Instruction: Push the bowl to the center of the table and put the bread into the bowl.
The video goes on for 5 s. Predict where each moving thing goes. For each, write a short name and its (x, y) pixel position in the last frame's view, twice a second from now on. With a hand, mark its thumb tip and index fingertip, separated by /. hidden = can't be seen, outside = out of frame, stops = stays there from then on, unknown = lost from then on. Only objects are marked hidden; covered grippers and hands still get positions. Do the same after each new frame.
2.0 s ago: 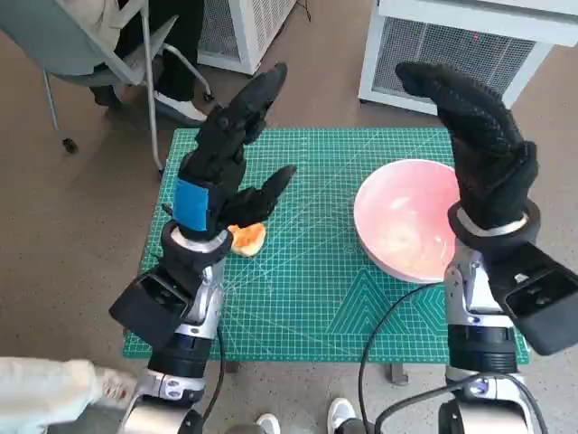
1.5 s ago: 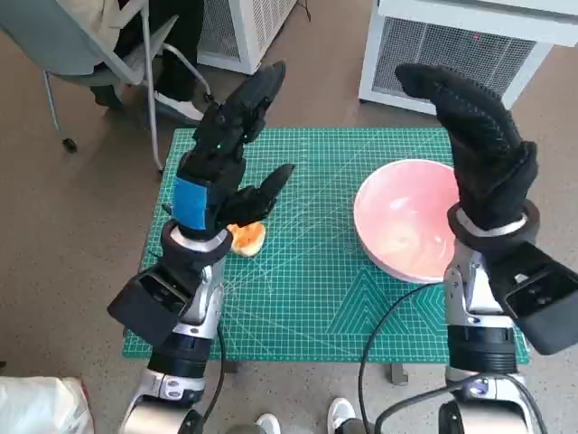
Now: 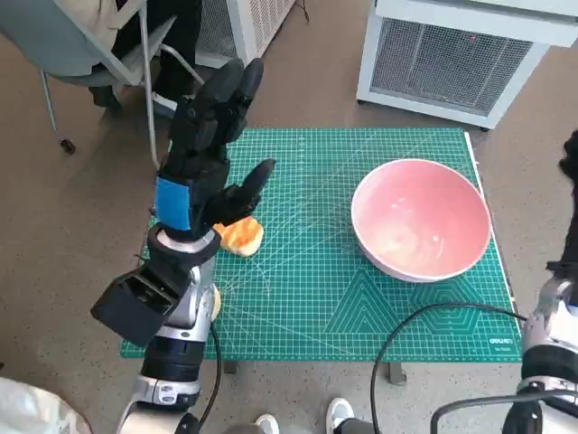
pink bowl: (423, 221) (423, 221) (423, 221) (392, 218) (356, 215) (338, 215) (332, 214) stops
hand on the left: (273, 161)/(259, 61) (262, 162)/(246, 63) (252, 165)/(233, 67) (240, 173)/(218, 78) (227, 179)/(203, 85) (220, 180)/(194, 88) (212, 193)/(198, 108) (201, 213)/(214, 140) (201, 233)/(233, 170) (210, 238)/(245, 186) (217, 239)/(254, 195)
hand on the right: (574, 136)/(576, 99) (561, 167)/(537, 147) (542, 182)/(501, 174) (501, 168)/(463, 163) (464, 153)/(427, 149) (445, 139)/(409, 138) (461, 134)/(403, 117) (497, 139)/(401, 88) (524, 162)/(396, 82) (524, 165)/(397, 89) (527, 166)/(401, 89)

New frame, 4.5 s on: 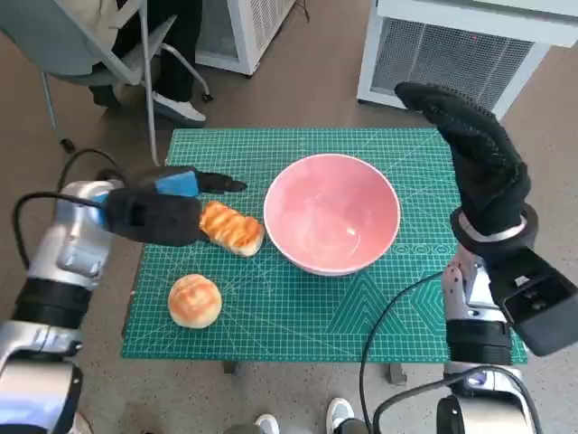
long ridged bread: (232, 228) (232, 228) (231, 232) (228, 241) (210, 237) (211, 249) (211, 250) (210, 252) (210, 253) (215, 250) (215, 250)
hand on the left: (210, 238)/(245, 186) (217, 239)/(254, 195) (217, 242)/(252, 209) (215, 244)/(248, 223) (206, 234)/(228, 217) (207, 164)/(228, 147) (210, 170)/(238, 150) (214, 177)/(249, 152) (201, 200)/(243, 156) (187, 244)/(222, 179) (191, 263)/(223, 203)
hand on the right: (524, 165)/(397, 89) (527, 166)/(401, 89) (528, 172)/(403, 91) (528, 177)/(405, 94) (529, 177)/(408, 99) (530, 178)/(408, 101) (537, 184)/(414, 104) (543, 190)/(419, 108) (548, 193)/(424, 111) (536, 193)/(415, 114) (527, 190)/(407, 117)

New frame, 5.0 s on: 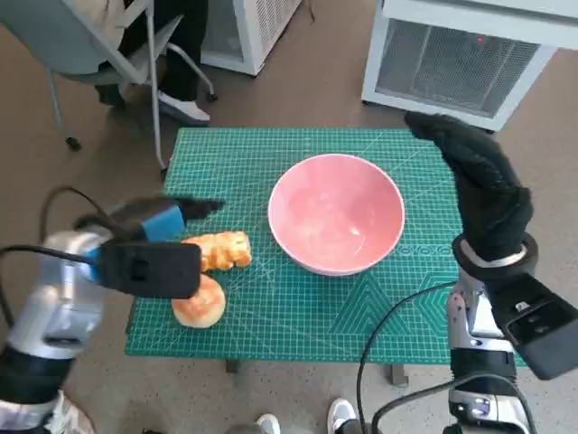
long ridged bread: (215, 250) (215, 248) (216, 246) (213, 241) (219, 182) (287, 172) (331, 180) (342, 212) (327, 222) stops
hand on the left: (191, 263)/(223, 203) (200, 265)/(232, 210) (209, 267)/(240, 216) (207, 260)/(238, 220) (221, 204)/(242, 163) (281, 192)/(310, 151) (319, 200)/(354, 161) (316, 227)/(355, 184) (293, 222)/(334, 156) (219, 237)/(257, 161) (189, 272)/(226, 199)
hand on the right: (527, 190)/(407, 117) (527, 192)/(407, 118) (528, 194)/(406, 118) (528, 199)/(406, 121) (530, 196)/(408, 118) (530, 198)/(409, 120) (532, 200)/(410, 121) (537, 203)/(414, 122) (532, 207)/(412, 125) (528, 210)/(407, 128) (526, 208)/(405, 129)

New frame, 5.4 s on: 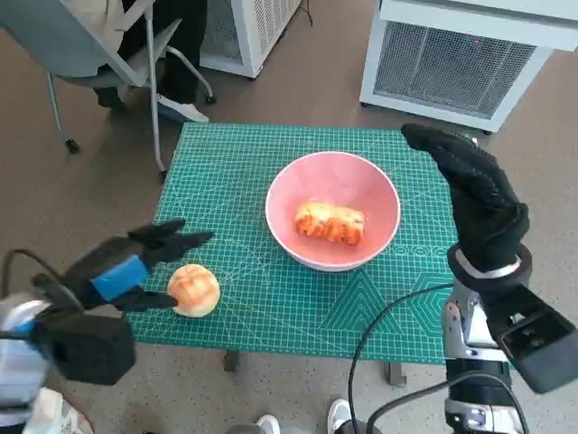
round bread bun: (191, 292) (191, 292) (191, 292) (188, 279) (213, 190) (319, 174) (323, 201) (320, 235) (321, 241) stops
hand on the left: (176, 302)/(212, 235) (192, 316)/(227, 257) (188, 316)/(228, 270) (192, 305)/(220, 270) (221, 221)/(246, 179) (317, 202)/(353, 169) (317, 222)/(365, 188) (325, 227)/(372, 166) (318, 209)/(341, 130) (305, 186)/(300, 94) (297, 172)/(275, 72)
hand on the right: (525, 206)/(404, 129) (523, 204)/(403, 129) (521, 206)/(402, 131) (527, 205)/(406, 128) (526, 201)/(404, 126) (525, 203)/(402, 127) (531, 204)/(408, 124) (544, 201)/(420, 120) (548, 184)/(423, 102) (550, 163)/(423, 80) (551, 151)/(423, 68)

